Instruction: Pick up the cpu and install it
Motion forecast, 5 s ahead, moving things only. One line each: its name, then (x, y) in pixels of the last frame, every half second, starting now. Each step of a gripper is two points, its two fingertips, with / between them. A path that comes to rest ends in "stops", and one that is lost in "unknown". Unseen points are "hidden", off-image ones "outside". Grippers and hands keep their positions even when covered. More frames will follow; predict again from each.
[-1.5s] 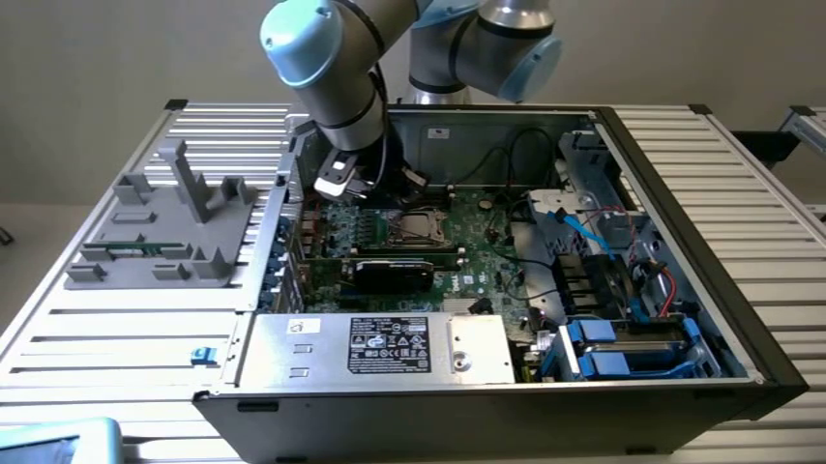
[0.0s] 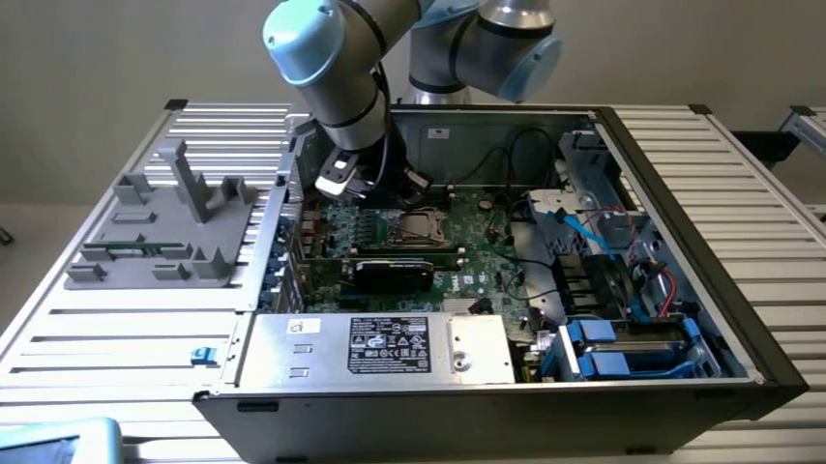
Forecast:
gripper: (409, 207)/(410, 207) (409, 207)/(410, 207) (406, 203)/(406, 204) (402, 199)/(402, 199) (399, 198)/(399, 198) (396, 196)/(397, 196) stops

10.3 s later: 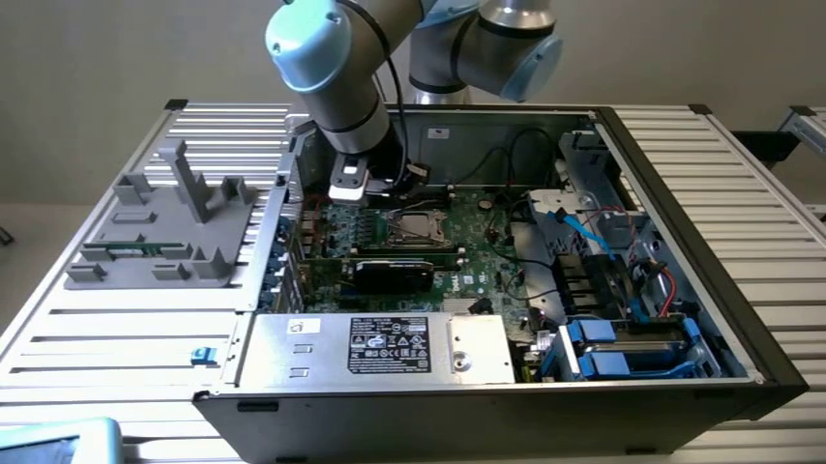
gripper: (400, 203)/(401, 203) (401, 204)/(402, 204) (401, 204)/(402, 204) (402, 205)/(403, 205) (403, 205)/(404, 205) (405, 205)/(406, 205) (408, 205)/(409, 205) (410, 205)/(411, 205) (413, 205)/(414, 205) stops

